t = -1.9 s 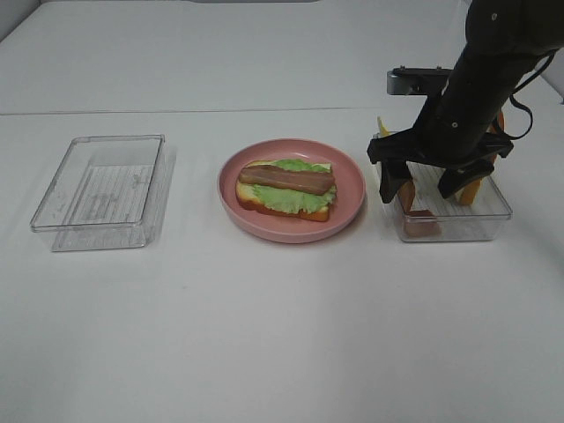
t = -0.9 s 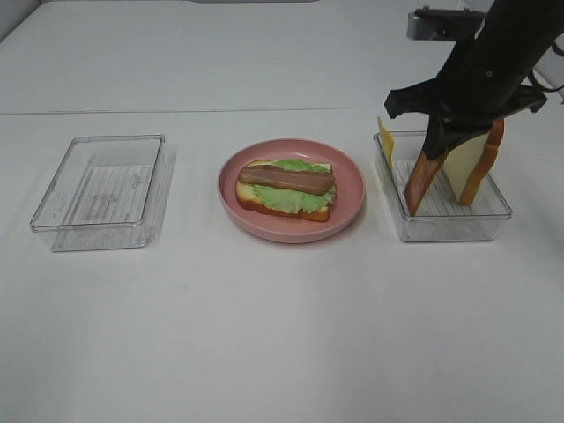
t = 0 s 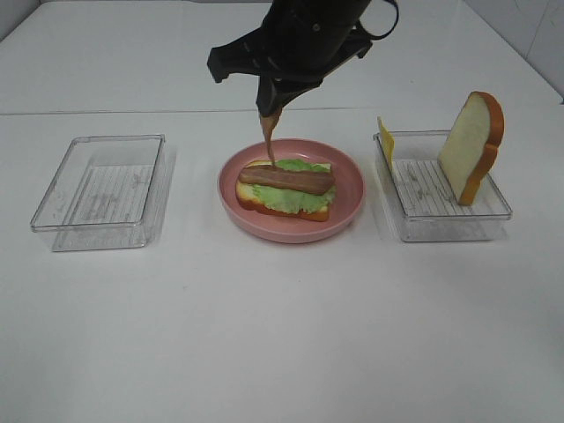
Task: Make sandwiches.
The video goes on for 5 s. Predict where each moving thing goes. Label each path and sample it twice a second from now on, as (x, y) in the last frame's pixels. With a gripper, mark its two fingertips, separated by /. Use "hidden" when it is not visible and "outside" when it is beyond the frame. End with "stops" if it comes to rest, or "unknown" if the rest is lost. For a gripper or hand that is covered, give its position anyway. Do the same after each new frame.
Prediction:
bacon strip: (270, 132) (245, 161) (269, 182) (272, 183) (275, 184) stops
black robot gripper: (264, 116)/(270, 115) (242, 147)/(248, 144) (290, 162)/(296, 160) (293, 162)/(301, 158) (290, 146)/(325, 123) (289, 130)/(350, 90) (321, 118)/(386, 74) (347, 119)/(414, 86) (358, 134)/(424, 108) (355, 157)/(411, 136) (371, 156)/(405, 145)

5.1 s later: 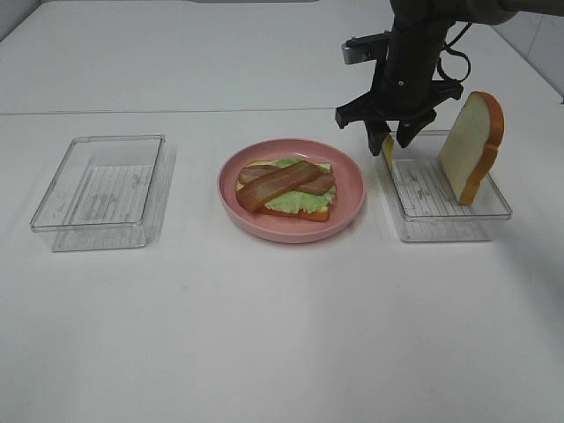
yellow cheese slice: (387, 145) (393, 132) (378, 90) (299, 105) (259, 156) (260, 167) (265, 172) (279, 177) (295, 183) stops
black robot gripper: (375, 155)/(404, 147) (394, 130)/(399, 127) (382, 89)/(388, 85) (304, 105)/(310, 101) (262, 155)/(268, 151) (268, 163)/(274, 160) (279, 170)/(285, 166) (290, 177)/(297, 171) (291, 180)/(345, 147) (316, 111)/(384, 72) (417, 79)/(497, 56)

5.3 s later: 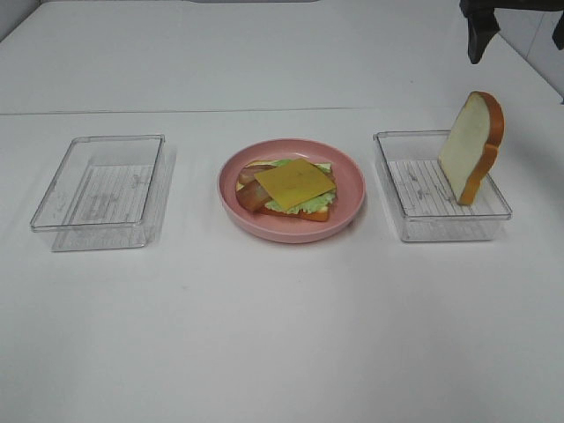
white bread slice: (471, 148) (471, 148) (471, 148) (474, 116) (442, 76) (355, 63) (299, 94) (272, 138) (268, 163) (284, 172) (291, 178)
black robot gripper: (474, 63)/(561, 49) (464, 100)/(532, 89) (454, 137)/(504, 129) (467, 106)/(503, 94) (438, 64)/(470, 49) (352, 48)/(385, 31) (298, 80)/(331, 63) (273, 125)/(306, 110) (270, 152)/(302, 138) (275, 155)/(330, 146) (303, 114)/(371, 98)

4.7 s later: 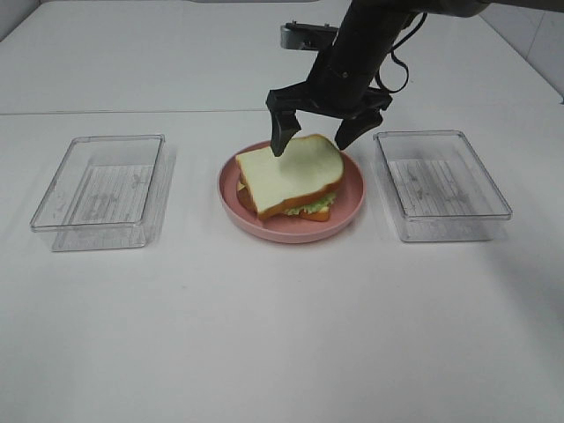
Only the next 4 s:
black robot gripper: (277, 156)/(341, 149) (317, 96)/(388, 77) (366, 61)/(447, 33) (444, 117)/(537, 78) (523, 233)/(562, 198) outside outside outside outside

